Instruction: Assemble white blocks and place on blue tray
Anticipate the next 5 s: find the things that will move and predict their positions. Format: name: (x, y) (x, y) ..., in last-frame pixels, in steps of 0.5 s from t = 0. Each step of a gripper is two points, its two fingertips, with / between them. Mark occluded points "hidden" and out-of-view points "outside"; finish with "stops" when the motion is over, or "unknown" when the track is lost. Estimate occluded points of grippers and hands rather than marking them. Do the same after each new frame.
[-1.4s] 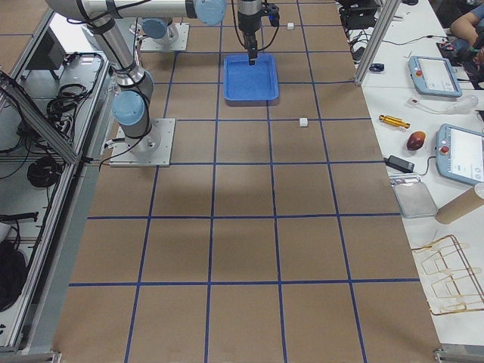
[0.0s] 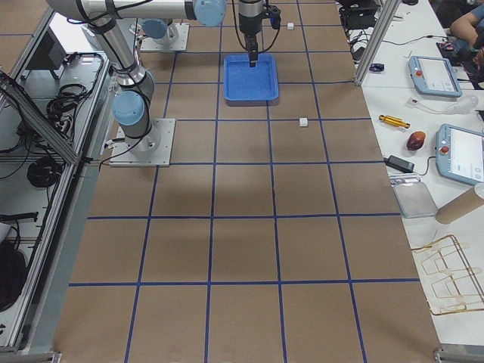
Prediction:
small white block: (290, 26) (290, 26) (290, 26) (290, 26) hidden hidden hidden (290, 26) (290, 26) (290, 26) (282, 35)
robot's left gripper: outside outside outside outside/(282, 6) (290, 8)/(292, 17) (294, 17)/(296, 26) (290, 23)/(292, 31) (288, 25)/(290, 32) (290, 26)/(290, 30) (291, 25)/(291, 28) (283, 32)/(283, 36)
robot's right gripper: (249, 52)/(252, 67) (249, 52)/(252, 67) (249, 52)/(252, 67) (253, 57)/(256, 73) (266, 72)/(273, 88) (279, 81)/(289, 97) (287, 91)/(298, 107) (294, 103)/(307, 118) (299, 106)/(313, 120) (297, 109)/(313, 122) (295, 114)/(312, 124)

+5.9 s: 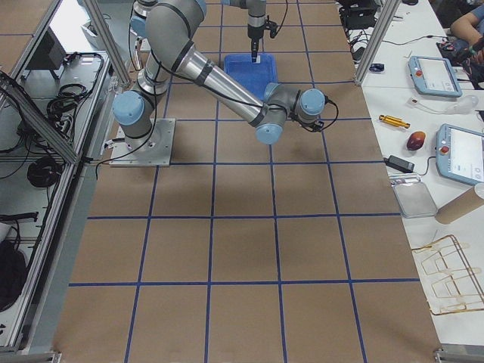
small white block: (256, 59) (253, 66) (250, 71) (250, 73) (250, 74) (250, 74) (250, 74) (250, 74) (250, 74) (250, 74) hidden
robot's left gripper: (255, 58)/(254, 62) (250, 69)/(249, 73) (249, 70)/(248, 74) (248, 71)/(248, 75) (248, 70)/(247, 77) (250, 63)/(251, 72) (254, 61)/(255, 67) (254, 65)/(254, 67) (253, 66)/(253, 66) stops
robot's right gripper: (295, 120)/(313, 129) (293, 123)/(313, 128) (293, 124)/(313, 127) (294, 126)/(314, 127) (297, 123)/(315, 124) (297, 124)/(314, 125) (297, 122)/(313, 123) (297, 123)/(311, 124) (297, 123)/(308, 124) (298, 123)/(306, 124) (295, 108)/(302, 109)

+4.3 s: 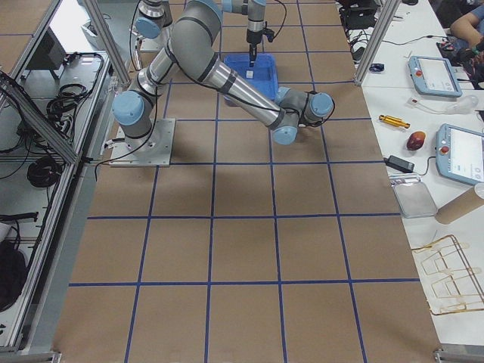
small white block: (303, 122) hidden hidden hidden hidden hidden (252, 81) stops
robot's right gripper: (298, 124)/(306, 125) (297, 117)/(305, 118) (286, 94)/(294, 95) (269, 82)/(276, 83) (259, 82)/(266, 83) (252, 81)/(259, 81) (251, 82)/(258, 82) (250, 81)/(257, 81) stops

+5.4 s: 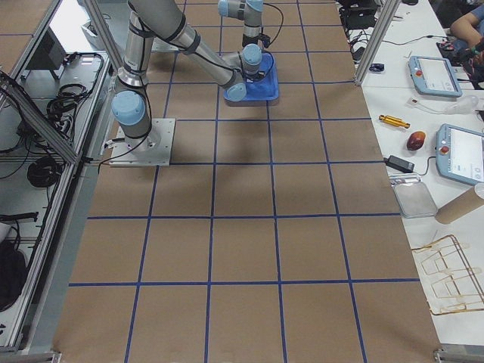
robot's left gripper: (247, 72)/(247, 72) (247, 72)/(247, 72) (247, 72)/(247, 72) (248, 72)/(248, 72) (248, 72)/(248, 72) (248, 72)/(248, 72) (253, 65)/(253, 65) (260, 47)/(260, 47) (258, 24)/(258, 25) (253, 4)/(254, 13) outside
robot's right gripper: (247, 79)/(253, 80) (245, 79)/(254, 80) (244, 78)/(256, 79) (245, 75)/(262, 77) (258, 75)/(276, 80) (276, 66)/(288, 80) (271, 59)/(274, 76) (248, 64)/(247, 78) (242, 67)/(240, 80) (253, 59)/(251, 73) (254, 59)/(252, 73)

